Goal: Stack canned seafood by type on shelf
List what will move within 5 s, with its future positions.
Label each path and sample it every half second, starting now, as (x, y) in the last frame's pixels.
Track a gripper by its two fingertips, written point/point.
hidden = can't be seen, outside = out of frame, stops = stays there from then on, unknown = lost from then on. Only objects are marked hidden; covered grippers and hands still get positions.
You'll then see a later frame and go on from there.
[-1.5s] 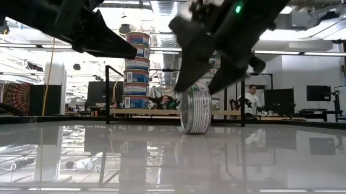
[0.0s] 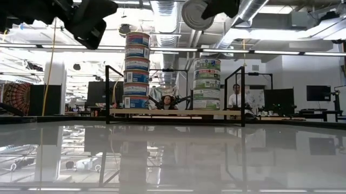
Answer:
green-labeled tuna can: (198, 14) (204, 39) (206, 47) (207, 51) (207, 53) stops
robot's left gripper: (119, 1)/outside outside outside (111, 2)/outside (112, 4)/outside (112, 1)/outside outside (68, 10)/outside (62, 42)/(50, 32) (45, 33)/(39, 30) (65, 35)/(65, 35)
robot's right gripper: (202, 18)/(205, 11) (208, 41)/(208, 33) (211, 52)/(210, 46) (211, 57)/(211, 49) (212, 54)/(211, 45) (211, 50)/(211, 41) (225, 46)/(228, 44) (222, 54)/(226, 59) (229, 33)/(231, 39) (248, 35)/(247, 47) (255, 34)/(252, 46)

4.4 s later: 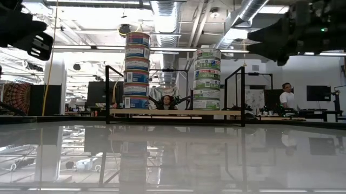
robot's left gripper: (46, 33)/(37, 29) (58, 26)/(58, 25) (79, 50)/(78, 49) (94, 62)/(93, 62) stops
robot's right gripper: (244, 38)/(244, 48) (255, 35)/(252, 47) (243, 42)/(241, 52) (241, 54)/(242, 62) (241, 60)/(241, 67) stops

